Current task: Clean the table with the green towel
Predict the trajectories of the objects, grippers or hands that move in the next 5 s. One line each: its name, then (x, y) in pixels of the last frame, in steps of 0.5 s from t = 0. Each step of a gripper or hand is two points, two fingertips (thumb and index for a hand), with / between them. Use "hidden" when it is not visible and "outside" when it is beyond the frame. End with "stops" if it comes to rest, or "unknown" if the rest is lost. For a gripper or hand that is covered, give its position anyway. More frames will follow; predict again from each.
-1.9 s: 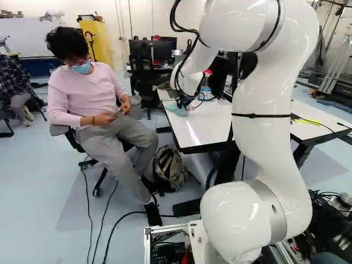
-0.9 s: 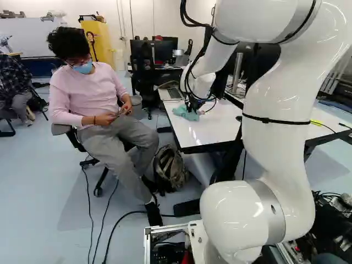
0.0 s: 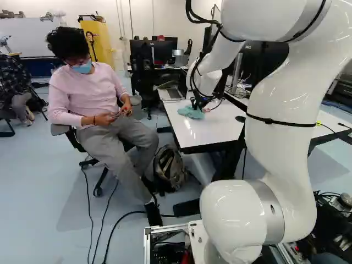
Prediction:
green towel: (191, 113) (190, 113) (189, 113) (188, 112) (187, 112) (187, 114) (188, 116) (188, 114) (189, 110) (189, 106) (189, 105)
smartphone: (117, 115) (118, 114) (118, 114) (118, 114) (118, 111) (135, 92) (161, 78) (166, 81) stops
whiteboard markers: (125, 112) (124, 112) (124, 111) (124, 110) (128, 107) (139, 104) (140, 106) (136, 107) (130, 108) (124, 110) (121, 111)
hand on the left: (114, 114)/(117, 118) (115, 114)/(117, 117) (115, 114)/(118, 117) (114, 114)/(118, 117) (115, 111)/(119, 113) (134, 90)/(139, 93) (162, 76)/(165, 79) (159, 84)/(162, 87) (139, 99)/(142, 102) (120, 113)/(121, 118) (112, 120)/(113, 125)
hand on the right: (122, 110)/(125, 114) (122, 109)/(125, 114) (122, 109)/(124, 113) (122, 107)/(125, 112) (127, 104)/(130, 110) (142, 101)/(142, 107) (142, 105)/(140, 110) (137, 105)/(135, 111) (130, 106)/(129, 112) (122, 107)/(122, 113) (119, 108)/(119, 114)
robot's right gripper: (194, 111)/(196, 111) (193, 110)/(195, 110) (191, 110)/(193, 110) (189, 107)/(191, 107) (189, 107)/(191, 107) (188, 110)/(191, 110) (189, 111)/(192, 111) (189, 110)/(191, 110) (192, 105)/(195, 105) (192, 100)/(194, 100) (189, 101)/(191, 101)

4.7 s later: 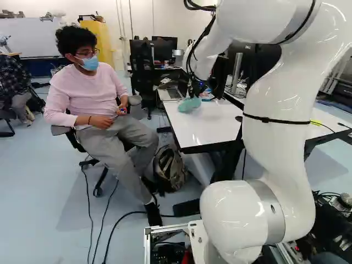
green towel: (190, 104) (189, 105) (187, 106) (187, 107) (187, 107) (186, 108) (183, 108) (179, 109) (179, 111) (185, 112) (191, 111)
hand on the left: (112, 119)/(113, 124) (112, 120)/(113, 126) (112, 122)/(112, 127) (112, 123)/(112, 129) (111, 122)/(112, 129) (111, 122)/(111, 129) (109, 123)/(109, 130) (108, 124)/(109, 130) (109, 123)/(110, 130) (113, 122)/(113, 129) (114, 122)/(115, 129)
robot's right gripper: (191, 100)/(193, 100) (189, 102)/(191, 102) (188, 105)/(190, 105) (188, 106)/(190, 106) (188, 108)/(190, 108) (188, 110)/(190, 110) (184, 109)/(185, 109) (177, 110)/(179, 110) (180, 113)/(182, 113) (187, 114)/(189, 114) (194, 113)/(196, 113)

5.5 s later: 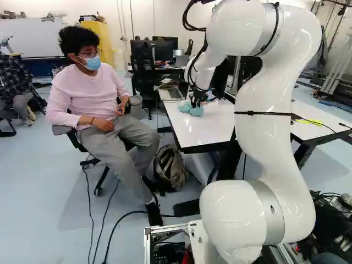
green towel: (191, 109) (185, 109) (179, 110) (182, 111) (184, 112) (186, 113) (188, 114) (189, 113) (190, 112) (190, 112) (197, 111)
whiteboard markers: (119, 111) (116, 112) (112, 112) (115, 111) (118, 110) (118, 110) (118, 110) (119, 111) (120, 111) stops
hand on the left: (112, 122)/(113, 129) (107, 119)/(112, 127) (103, 116)/(111, 125) (105, 114)/(114, 124) stops
hand on the right: (118, 108)/(119, 114) (115, 108)/(115, 115) (111, 109)/(112, 116) (114, 108)/(115, 115) (117, 107)/(118, 114) (118, 106)/(118, 113) (117, 107)/(117, 114) (118, 107)/(117, 114) (118, 107)/(118, 114) stops
robot's right gripper: (193, 111)/(195, 111) (186, 110)/(188, 110) (180, 111)/(182, 111) (183, 114)/(185, 114) (187, 114)/(189, 114) (188, 111)/(190, 111) (190, 111)/(192, 111) (191, 109)/(193, 109) (191, 107)/(194, 107) (191, 107)/(194, 107) (198, 107)/(200, 107)

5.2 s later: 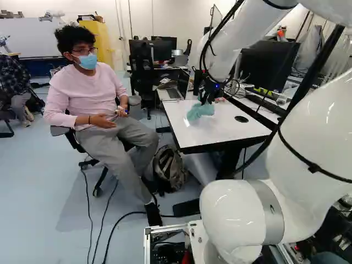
green towel: (200, 111) (210, 111) (219, 111) (228, 112) (238, 112) (248, 113) (252, 113) (252, 113) (252, 119) (250, 128) (250, 128)
hand on the left: (107, 115)/(116, 126) (109, 116)/(116, 126) (110, 110)/(116, 119) (110, 114)/(115, 122) (108, 127)/(113, 135) (107, 140)/(111, 147) (106, 144)/(111, 152) stops
robot's right gripper: (202, 107)/(204, 107) (211, 107)/(213, 107) (219, 107)/(222, 107) (228, 107)/(231, 108) (238, 108)/(240, 108) (247, 109)/(250, 110) (252, 109)/(255, 110) (252, 109)/(255, 110) (249, 108)/(259, 110) (242, 105)/(268, 110) (240, 105)/(267, 110)

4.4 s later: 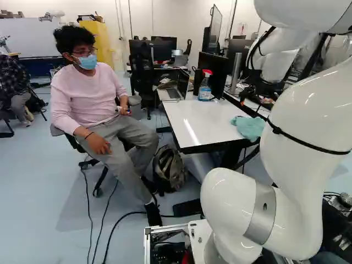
hand on the left: (107, 143)/(112, 152) (107, 143)/(111, 152) (107, 143)/(111, 152) (108, 143)/(111, 152) (108, 143)/(111, 152) (108, 143)/(112, 152) (108, 143)/(112, 152) (107, 135)/(111, 142) (103, 122)/(110, 127) (106, 142)/(111, 149) (107, 142)/(111, 149)
robot's right gripper: (242, 105)/(268, 110) (241, 105)/(267, 110) (236, 105)/(262, 110) (228, 106)/(252, 110) (216, 108)/(239, 111) (202, 111)/(225, 113) (192, 115)/(215, 115) (186, 118)/(209, 117) (182, 120)/(206, 119) (181, 120)/(205, 119) unknown

